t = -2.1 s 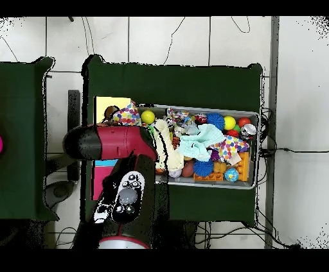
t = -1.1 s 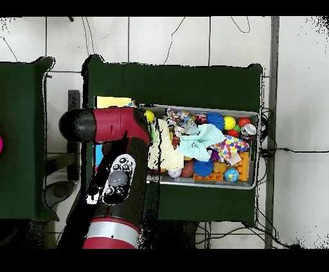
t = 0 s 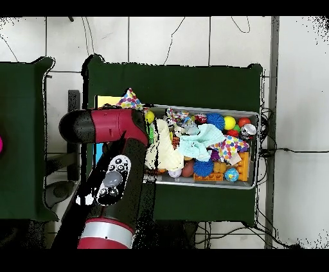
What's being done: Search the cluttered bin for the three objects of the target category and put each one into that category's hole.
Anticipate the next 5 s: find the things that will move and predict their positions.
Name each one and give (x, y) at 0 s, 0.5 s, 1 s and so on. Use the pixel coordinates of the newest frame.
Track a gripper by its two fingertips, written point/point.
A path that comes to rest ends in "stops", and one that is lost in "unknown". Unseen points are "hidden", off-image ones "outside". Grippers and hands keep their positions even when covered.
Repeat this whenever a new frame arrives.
polka-dot cloth: (122, 115) (121, 116) (120, 118) (119, 119) (118, 119) (115, 120) (114, 121) (114, 122) (114, 123) stops
gripper: (121, 110)/(130, 115) (121, 109)/(130, 115) (121, 110)/(130, 115) (121, 110)/(130, 115) (121, 111)/(129, 116) (121, 118)/(121, 118) (121, 118)/(121, 118) (122, 112)/(122, 112) (120, 108)/(120, 108) (119, 106)/(119, 106) (114, 116)/(114, 116)

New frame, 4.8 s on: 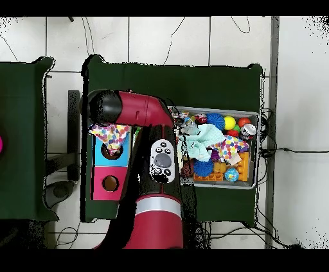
polka-dot cloth: (114, 124) (111, 125) (110, 126) (109, 126) (109, 127) (109, 127) (108, 127) (108, 128) (106, 129) (105, 131) (104, 132)
gripper: (118, 108)/(118, 108) (112, 121)/(112, 121) (111, 121)/(111, 121) (110, 119)/(112, 120) (108, 115)/(114, 120) (108, 115)/(114, 120) (109, 115)/(114, 120) (108, 114)/(114, 119) (105, 115)/(112, 121) (102, 120)/(110, 127) (104, 122)/(112, 128)

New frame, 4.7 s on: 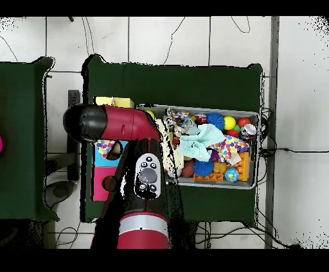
polka-dot cloth: (105, 131) (104, 132) (103, 131) (102, 130) (103, 126) (105, 123) (106, 120) (107, 120) (108, 120) stops
gripper: (101, 121)/(110, 127) (104, 121)/(113, 128) (104, 119)/(113, 125) (104, 115)/(114, 120) (104, 115)/(113, 119) (104, 114)/(113, 119) (105, 114)/(114, 118) (105, 114)/(115, 118) (110, 115)/(119, 119) (113, 119)/(122, 123) (114, 118)/(123, 123)

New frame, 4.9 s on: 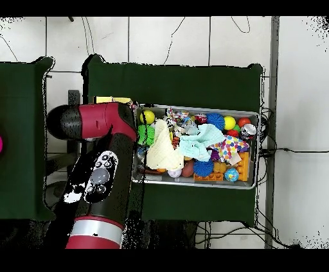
polka-dot cloth: (109, 122) (109, 122) (108, 123) (107, 125) (105, 128) (102, 136) (102, 138) (107, 133) (113, 125) stops
gripper: (114, 118)/(123, 123) (114, 117)/(123, 122) (112, 116)/(121, 121) (110, 114)/(120, 119) (114, 119)/(123, 124) (116, 122)/(125, 128) (116, 121)/(125, 127) (119, 117)/(121, 118) (118, 109)/(118, 109) (116, 109)/(116, 109) (114, 116)/(114, 116)

